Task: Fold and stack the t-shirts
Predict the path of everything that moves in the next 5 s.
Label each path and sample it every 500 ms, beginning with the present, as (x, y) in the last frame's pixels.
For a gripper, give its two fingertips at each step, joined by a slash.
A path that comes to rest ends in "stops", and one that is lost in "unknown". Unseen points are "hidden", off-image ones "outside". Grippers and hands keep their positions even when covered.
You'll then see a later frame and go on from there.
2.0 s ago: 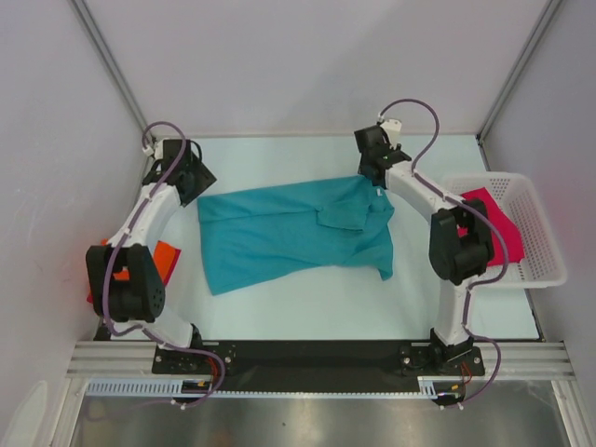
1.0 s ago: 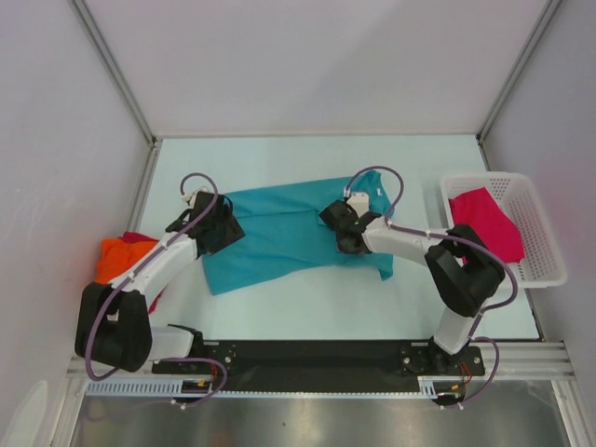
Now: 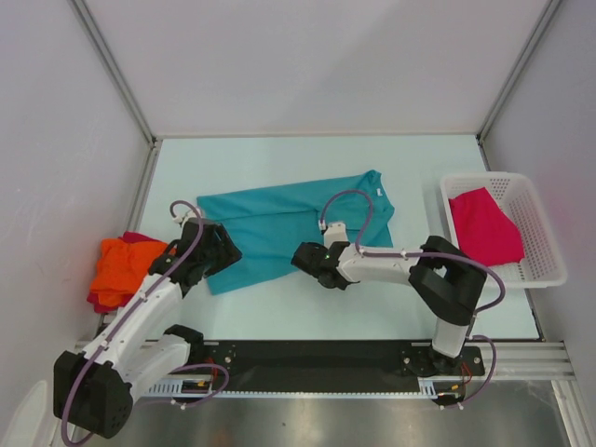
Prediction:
teal t-shirt: (293, 230) (293, 230) (297, 234) (301, 241) (300, 245) (295, 241) (294, 239) (294, 239) (295, 239) (302, 243) (307, 245)
robot's right gripper: (339, 274)/(353, 273) (336, 264)/(350, 262) (355, 260)/(355, 260) (345, 270)/(345, 270) (356, 265)/(356, 265) (354, 232)/(358, 231) (348, 240)/(356, 237) (354, 240)/(359, 239) (364, 247)/(364, 247) (355, 256)/(355, 256) (361, 277)/(361, 277)

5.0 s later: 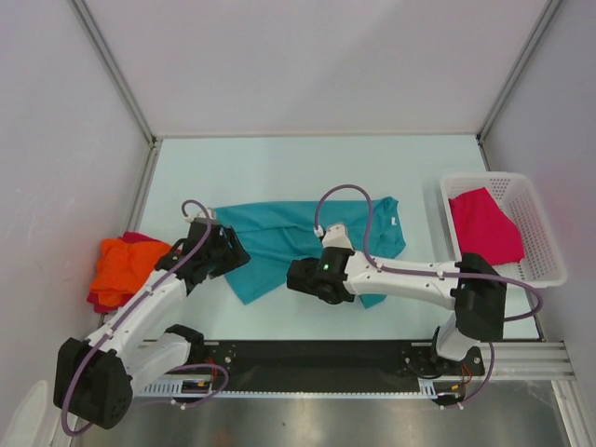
teal t-shirt: (307, 245) (307, 245) (309, 246) (312, 250) (314, 254) (310, 236) (300, 198) (248, 181) (201, 180) (229, 192) (259, 236)
robot's left gripper: (230, 266)/(249, 257) (241, 301)/(257, 293) (256, 298)/(256, 298) (244, 271)/(244, 271) (221, 277)/(221, 277) (211, 273)/(211, 273) (209, 177)/(209, 177) (158, 89)/(158, 89) (184, 125)/(184, 125) (226, 138)/(226, 138) (224, 186)/(224, 186)
robot's right gripper: (361, 278)/(361, 278) (366, 285)/(366, 285) (369, 287)/(369, 287) (376, 292)/(376, 292) (382, 304)/(382, 304) (381, 302)/(381, 302) (382, 181)/(382, 181) (411, 87)/(411, 87) (362, 159)/(362, 159) (341, 168)/(348, 168) (299, 171)/(305, 174)

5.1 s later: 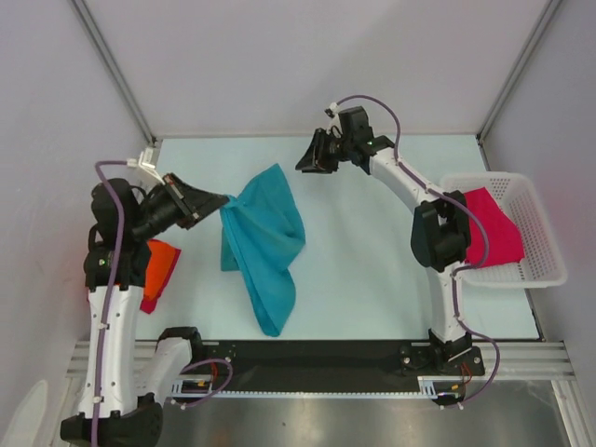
teal t-shirt: (264, 244) (264, 244) (265, 246) (266, 248) (268, 246) (268, 244) (279, 236) (291, 220) (299, 192) (317, 166) (293, 193)
robot's left gripper: (227, 197)/(227, 197) (242, 187)/(242, 187) (287, 210)/(287, 210) (279, 212)/(279, 212) (272, 217)/(272, 217) (270, 221)/(270, 221) (269, 224)/(269, 224) (257, 220)/(257, 220) (211, 191)/(211, 191) (187, 132)/(187, 132) (180, 155)/(180, 155)
robot's right gripper: (296, 168)/(301, 170) (291, 162)/(296, 164) (269, 176)/(275, 179) (243, 228)/(250, 229) (255, 255)/(266, 251) (266, 249)/(266, 249) (289, 200)/(289, 200) (346, 137)/(346, 137) (378, 106)/(378, 106) (429, 85)/(429, 85) (439, 98)/(439, 98)

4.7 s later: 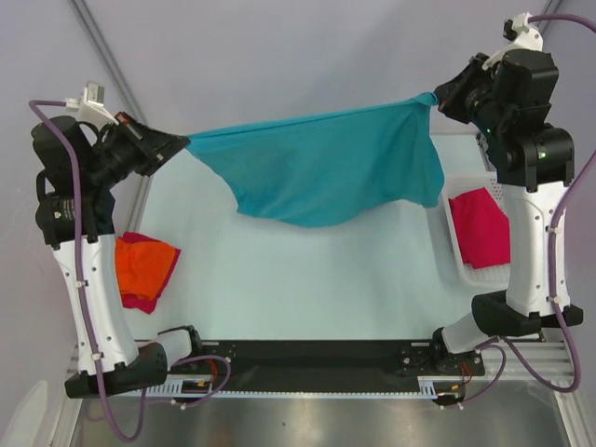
teal t-shirt: (328, 162) (272, 211) (235, 229) (227, 239) stops
robot's left gripper: (185, 138)/(185, 138) (162, 154)/(162, 154) (162, 149)/(162, 149) (172, 168)/(172, 168) (176, 175)/(176, 175) stops
robot's right gripper: (442, 88)/(442, 88) (469, 90)/(469, 90) (405, 104)/(405, 104) (265, 211)/(271, 211) (256, 225)/(265, 224) (255, 233)/(265, 233) (250, 233)/(260, 233) (244, 239)/(252, 239) (251, 239)/(251, 239) (260, 225)/(260, 225) (256, 222)/(269, 220)

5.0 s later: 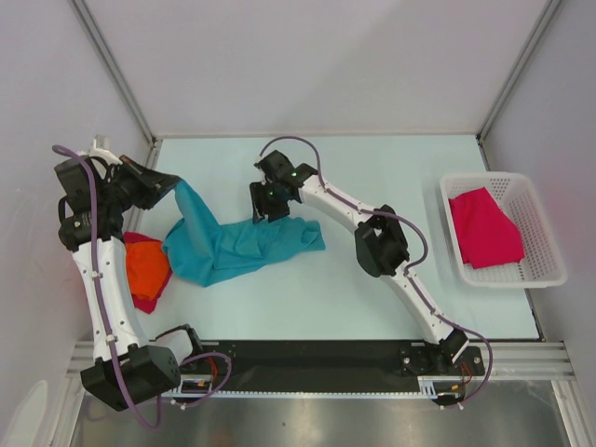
teal t-shirt: (228, 241) (228, 241) (229, 241) (230, 241) (230, 241) (230, 241) (231, 241) (238, 236) (251, 225) (275, 196) (297, 176)
robot's left gripper: (178, 178)/(178, 178) (178, 178)/(178, 178) (176, 178)/(176, 178) (176, 178)/(176, 178) (176, 178)/(176, 178) (176, 178)/(176, 178) (177, 179)/(177, 179) (177, 180)/(177, 180) (177, 180)/(177, 180) (173, 169)/(173, 169) (168, 163)/(168, 163)
robot's right gripper: (255, 223)/(268, 221) (244, 226)/(256, 225) (246, 226)/(258, 226) (250, 224)/(261, 223) (255, 223)/(266, 222) (249, 226)/(259, 225) (249, 229)/(249, 229) (253, 228)/(253, 228) (302, 184)/(302, 184) (340, 141)/(340, 141) (402, 95)/(402, 95)

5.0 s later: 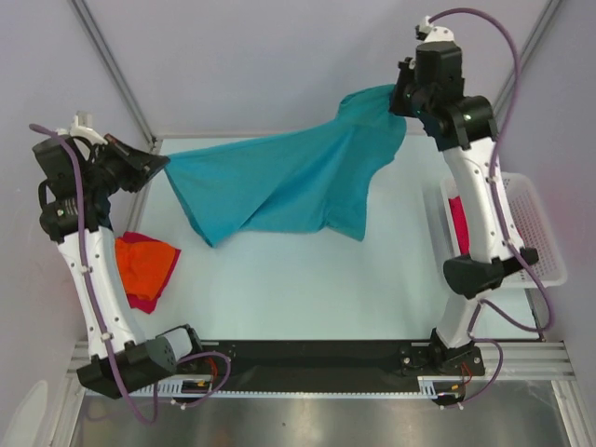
teal t-shirt: (294, 175) (318, 184) (316, 203) (296, 215) (302, 181) (329, 110) (320, 130) (311, 173) (307, 189) (310, 208) (317, 231)
robot's left gripper: (167, 158)/(167, 158) (165, 186)/(165, 186) (142, 141)/(142, 141) (150, 142)/(150, 142) (177, 104)/(177, 104) (194, 60)/(194, 60) (188, 104)/(188, 104) (195, 126)/(195, 126) (198, 143)/(198, 143) (192, 170)/(192, 170) (210, 238)/(210, 238)
robot's right gripper: (395, 97)/(395, 97) (428, 114)/(428, 114) (469, 115)/(469, 115) (450, 104)/(450, 104) (382, 92)/(382, 92) (441, 49)/(441, 49) (427, 102)/(427, 102) (407, 118)/(407, 118) (398, 147)/(398, 147) (419, 184)/(419, 184) (421, 241)/(421, 241)

